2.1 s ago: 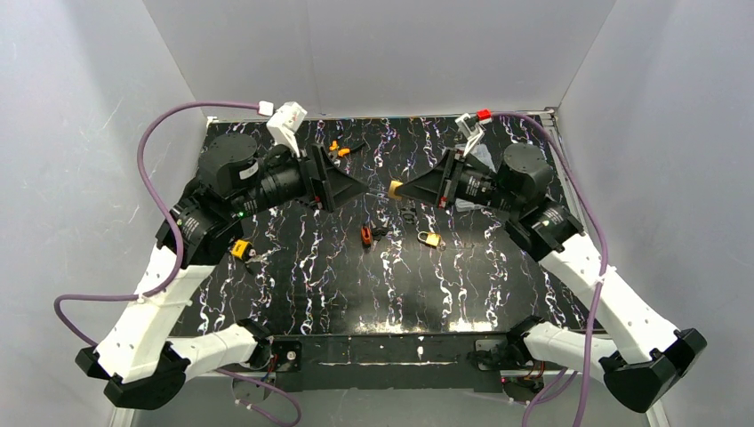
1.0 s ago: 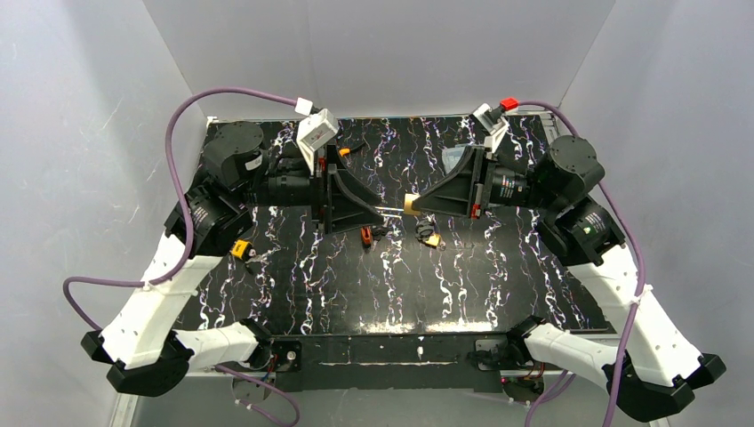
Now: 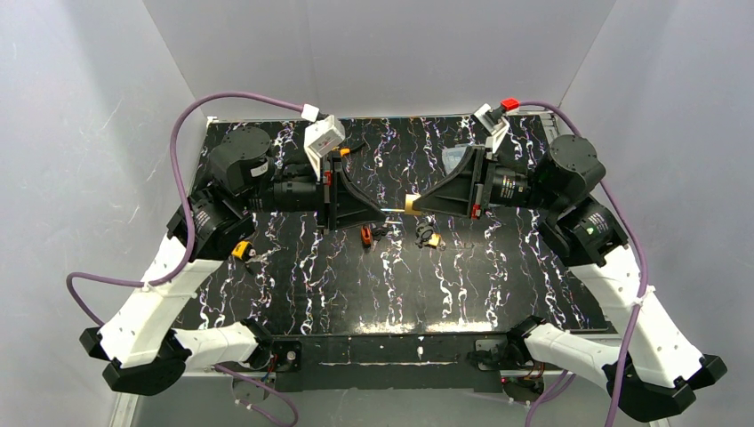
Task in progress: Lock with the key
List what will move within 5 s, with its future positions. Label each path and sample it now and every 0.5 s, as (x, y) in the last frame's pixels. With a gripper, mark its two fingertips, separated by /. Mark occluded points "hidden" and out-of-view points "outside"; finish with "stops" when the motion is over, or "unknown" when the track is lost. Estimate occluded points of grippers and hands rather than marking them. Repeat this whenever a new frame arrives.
long-shackle brass padlock: (402, 206) (407, 207) (413, 208) (416, 208) (415, 208) (415, 208) (414, 208) (414, 208) (416, 210) stops
black-headed key bunch: (424, 231) (428, 229) (436, 226) (439, 226) (441, 228) (443, 230) (443, 231) (444, 231) (444, 233) stops
left gripper: (384, 211)/(388, 217) (389, 209)/(392, 216) (394, 207)/(396, 214) (398, 205)/(399, 212) (396, 206)/(397, 213) (394, 207)/(395, 214) (393, 207)/(394, 214) (393, 206)/(394, 213) (397, 208)/(398, 215) stops
right gripper: (412, 202)/(412, 208) (416, 200)/(417, 210) (421, 197)/(422, 212) (430, 196)/(425, 215) (431, 199)/(425, 214) (432, 201)/(425, 214) (432, 202)/(425, 213) (432, 203)/(424, 214) (434, 204)/(427, 216) stops

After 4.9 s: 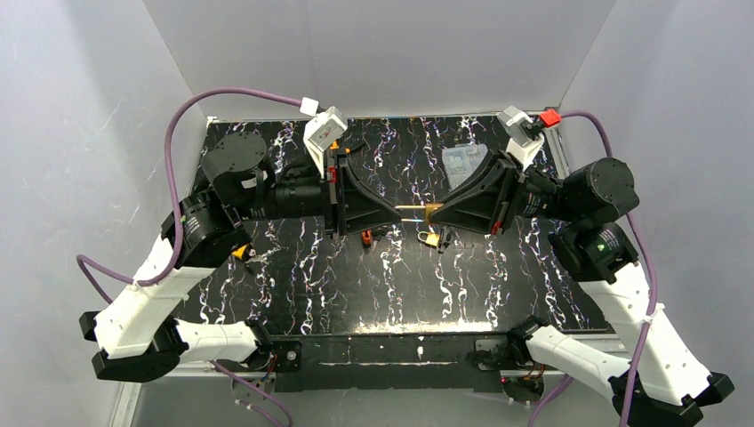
long-shackle brass padlock: (418, 213) (418, 215) (408, 212) (407, 211) (407, 211) (394, 202) (394, 204) (386, 207) (374, 211) (363, 216) (374, 251)
black-headed key bunch: (444, 238) (445, 238) (435, 232) (433, 236) (429, 240) (419, 225) (420, 213) (420, 215) (420, 224) (419, 234) (424, 254)
left gripper: (401, 212)/(402, 219) (402, 215)/(403, 222) (410, 218)/(411, 224) (397, 211)/(398, 217) (398, 211)/(399, 216) (382, 204)/(383, 209) (382, 205)/(383, 210) (375, 208)/(376, 213) (366, 211)/(366, 217) (356, 215)/(356, 221) (369, 247)/(367, 253)
right gripper: (435, 208)/(429, 218) (435, 209)/(429, 219) (424, 205)/(417, 216) (423, 205)/(416, 216) (424, 205)/(418, 216) (423, 202)/(424, 220) (417, 200)/(416, 211) (416, 204)/(416, 211) (419, 210)/(419, 216) (422, 217)/(422, 222) (419, 236)/(420, 241)

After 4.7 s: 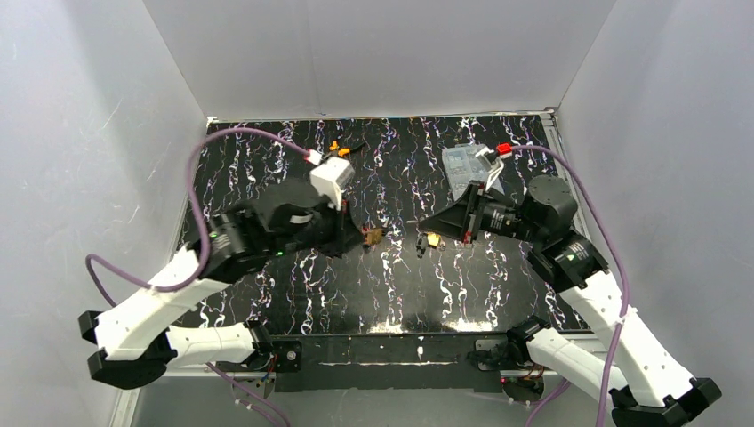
long-shackle brass padlock: (368, 237) (378, 257) (388, 278) (395, 294) stops
black-headed key bunch: (422, 241) (425, 261) (429, 281) (431, 298) (432, 303) stops
yellow padlock: hidden hidden hidden (240, 249) (240, 249) (240, 249) (240, 249) (240, 249) (241, 248) (242, 242) (245, 229)
yellow padlock's keys: hidden hidden hidden hidden hidden hidden hidden (254, 263) (254, 262) (253, 255) (252, 243)
left gripper: (362, 235)/(360, 241) (373, 254)/(370, 260) (384, 273)/(380, 279) (391, 281)/(387, 289) (386, 249)/(385, 267) (359, 227)/(356, 251) (298, 218)/(286, 244) (258, 216)/(240, 241) (249, 224)/(234, 246) (246, 228)/(234, 246) (251, 218)/(240, 237)
right gripper: (418, 223)/(418, 228) (420, 243)/(420, 248) (421, 263)/(422, 268) (422, 276)/(423, 282) (420, 259)/(415, 272) (419, 249)/(410, 264) (417, 248)/(409, 260) (415, 249)/(408, 258) (415, 250)/(408, 260) (414, 250)/(408, 259) (413, 245)/(407, 253)

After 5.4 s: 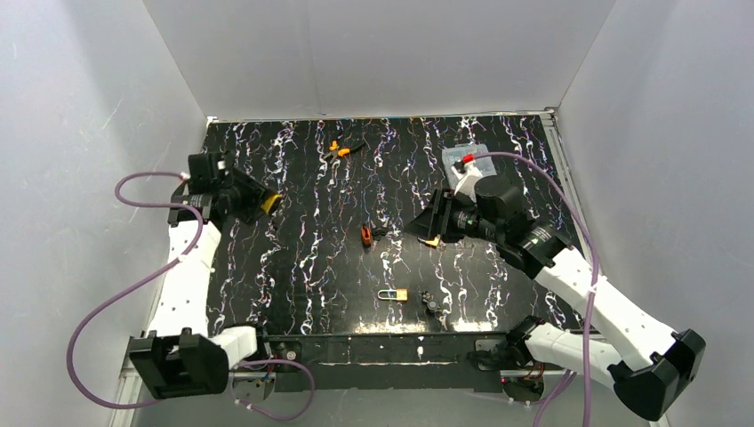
yellow padlock: (269, 203) (349, 189) (385, 185) (393, 182) (398, 180) (402, 180) (407, 188) (408, 208) (409, 218) stops
yellow padlock's keys: (273, 219) (350, 211) (387, 207) (396, 206) (402, 204) (410, 204) (424, 210) (430, 228) (433, 237) stops
left gripper: (273, 193)/(262, 212) (356, 180)/(343, 199) (392, 175)/(377, 196) (398, 172)/(382, 196) (403, 169)/(384, 196) (399, 160)/(375, 193) (379, 172)/(368, 188) (377, 201)/(375, 206) (385, 216)/(384, 221) (392, 218)/(391, 223) (392, 215)/(391, 221)
right gripper: (409, 224)/(404, 230) (408, 204)/(405, 209) (397, 195)/(397, 204) (390, 186)/(399, 207) (392, 180)/(400, 200) (400, 182)/(403, 193) (411, 190)/(410, 196) (416, 209)/(413, 216) (419, 219)/(414, 225) stops

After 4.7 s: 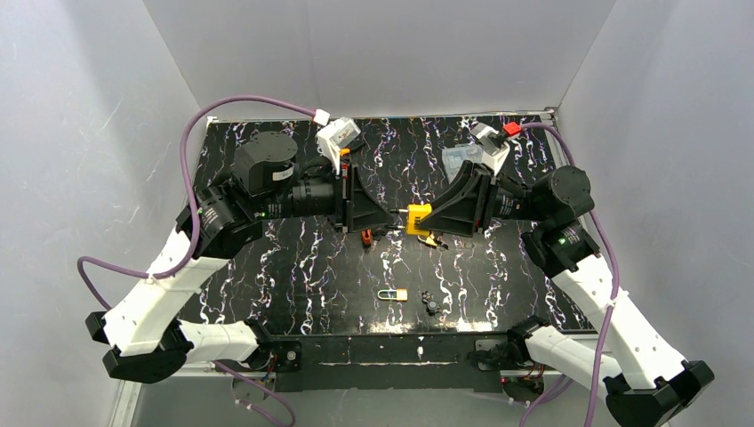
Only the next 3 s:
yellow padlock: (411, 219) (409, 216) (402, 206) (397, 198) stops
yellow padlock's keys: (437, 239) (435, 235) (426, 222) (417, 212) (421, 214) (424, 216) (428, 217)
left gripper: (394, 217)/(392, 223) (391, 215)/(390, 219) (385, 206)/(385, 211) (382, 198)/(382, 203) (384, 197)/(384, 202) stops
right gripper: (421, 219)/(416, 226) (421, 215)/(415, 223) (419, 202)/(413, 212) (415, 196)/(408, 206) stops

